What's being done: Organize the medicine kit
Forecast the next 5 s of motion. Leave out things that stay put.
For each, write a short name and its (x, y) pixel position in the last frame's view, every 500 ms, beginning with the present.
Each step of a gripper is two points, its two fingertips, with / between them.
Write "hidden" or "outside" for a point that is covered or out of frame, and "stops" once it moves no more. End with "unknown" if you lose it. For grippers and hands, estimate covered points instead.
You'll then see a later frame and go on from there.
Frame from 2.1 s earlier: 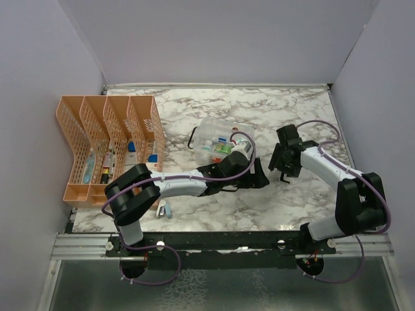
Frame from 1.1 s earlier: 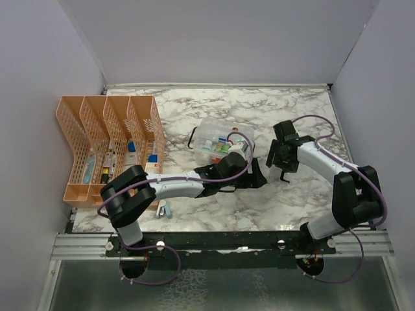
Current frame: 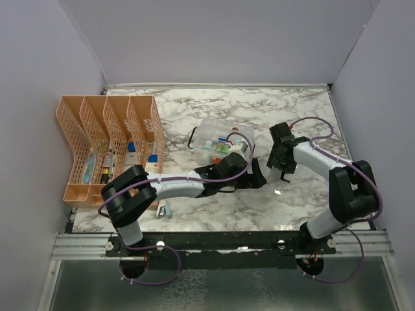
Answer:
clear lid with black handle: (285, 174) (284, 174) (281, 175) (280, 175) (280, 175) (276, 160) (267, 121) (258, 84) (257, 64) (259, 56) (258, 59)
robot's left gripper: (248, 181)/(266, 182) (248, 186)/(265, 186) (255, 187)/(270, 186) (259, 187)/(271, 185) (263, 186)/(268, 185) (264, 180)/(269, 180) (260, 154)/(265, 154) (239, 98)/(242, 95) (239, 86)/(240, 82) stops
robot's right gripper: (273, 167)/(285, 172) (269, 167)/(281, 172) (267, 168)/(278, 173) (265, 168)/(277, 173) (266, 168)/(277, 173) (268, 157)/(285, 166) (282, 124)/(298, 134) (274, 110)/(283, 118) (269, 91)/(270, 102) (265, 84)/(264, 94) (264, 85)/(263, 89)

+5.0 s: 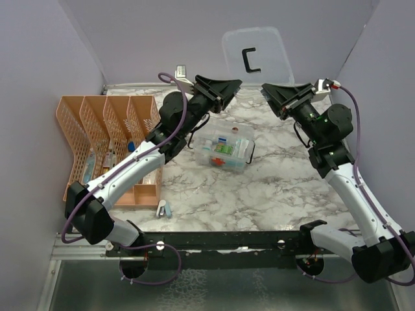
clear lid with black handle: (258, 59) (248, 74) (230, 98) (221, 120) (220, 130) (222, 134) (223, 137) stops
robot's left gripper: (239, 85)/(240, 81) (225, 107)/(231, 93) (188, 107)/(205, 101) (180, 98)/(201, 96) (179, 110)/(200, 108) (184, 120)/(202, 118) (188, 124)/(204, 122) (190, 130)/(203, 128) (193, 131)/(202, 129) stops
robot's right gripper: (264, 85)/(263, 89) (256, 93)/(255, 97) (241, 112)/(242, 115) (232, 123)/(234, 125) (236, 132)/(237, 135) (241, 136)/(242, 139) (245, 139)/(248, 144) (249, 137)/(254, 142) (254, 137)/(258, 141) (253, 139)/(260, 144) (253, 141)/(258, 145)

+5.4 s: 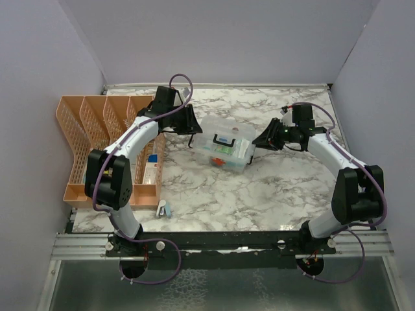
robot's right gripper: (254, 143)/(257, 145) (253, 142)/(256, 145) (252, 132)/(260, 139) (250, 142)/(260, 151) (249, 141)/(259, 150) (247, 139)/(256, 150) (244, 136)/(252, 146) (246, 136)/(255, 145) (249, 136)/(257, 145) stops

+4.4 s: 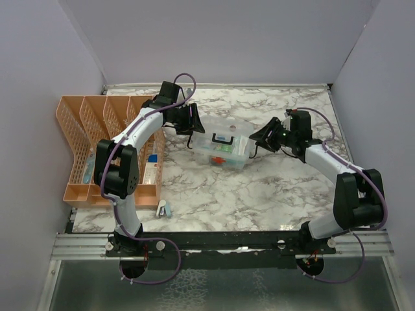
clear lid with black handle: (223, 137) (223, 137) (223, 137) (223, 137) (223, 137) (223, 137) (223, 137) (223, 137) (223, 137) (232, 140) (244, 145)
clear medicine box with red cross: (222, 144) (222, 144) (222, 144) (222, 144) (222, 144) (222, 144) (222, 144) (222, 144) (222, 144) (231, 147) (243, 152)
robot's left gripper: (195, 134)/(204, 132) (195, 134)/(204, 132) (195, 134)/(204, 132) (195, 134)/(204, 132) (195, 134)/(204, 132) (195, 134)/(204, 131) (195, 134)/(204, 131) (195, 134)/(204, 131) (195, 134)/(204, 131) (197, 134)/(204, 132) (218, 139)/(225, 138)
robot's right gripper: (250, 137)/(256, 143) (250, 137)/(256, 144) (249, 135)/(256, 142) (249, 139)/(254, 143) (249, 138)/(257, 143) (250, 138)/(256, 141) (251, 138)/(255, 141) (250, 138)/(254, 141) (250, 138)/(256, 142) (250, 128)/(260, 132) (245, 127)/(255, 129)

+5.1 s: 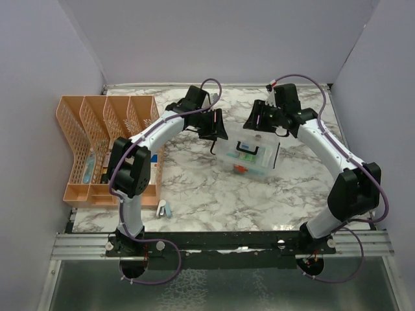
robot's left gripper: (217, 139)/(226, 137) (204, 133)/(221, 131) (210, 136)/(225, 134) (212, 142)/(225, 138) (217, 149)/(227, 139) (217, 145)/(224, 138) (217, 144)/(223, 138) (216, 144)/(223, 138) (217, 148)/(224, 143) (217, 148)/(222, 146) (218, 149)/(222, 147)
robot's right gripper: (244, 127)/(254, 129) (235, 134)/(247, 133) (231, 137)/(244, 133) (232, 137)/(244, 133) (231, 137)/(243, 134) stops

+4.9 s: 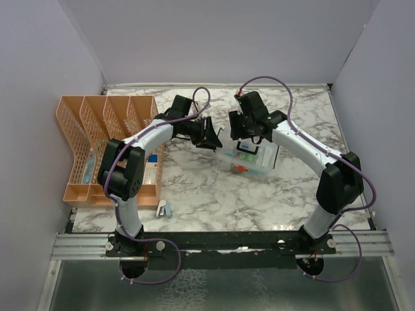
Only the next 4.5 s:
clear lid with black handle: (247, 146) (247, 146) (247, 146) (247, 146) (247, 146) (245, 144) (239, 141) (235, 139) stops
clear medicine box with red cross: (246, 154) (246, 154) (246, 154) (246, 154) (246, 154) (243, 152) (238, 149) (235, 147) stops
robot's left gripper: (217, 148)/(222, 146) (218, 148)/(221, 147) (214, 149)/(222, 147) (209, 140)/(223, 140) (213, 140)/(222, 139) (214, 141)/(224, 141) (206, 142)/(220, 141) (187, 126)/(208, 127) (156, 125)/(181, 127) (127, 141)/(154, 143)
robot's right gripper: (231, 136)/(241, 134) (231, 136)/(241, 134) (231, 136)/(240, 134) (240, 125)/(255, 126) (269, 141)/(288, 147) (266, 146)/(279, 152) (257, 137)/(267, 139) (262, 128)/(281, 131) (295, 127)/(321, 134) (307, 147)/(333, 154)

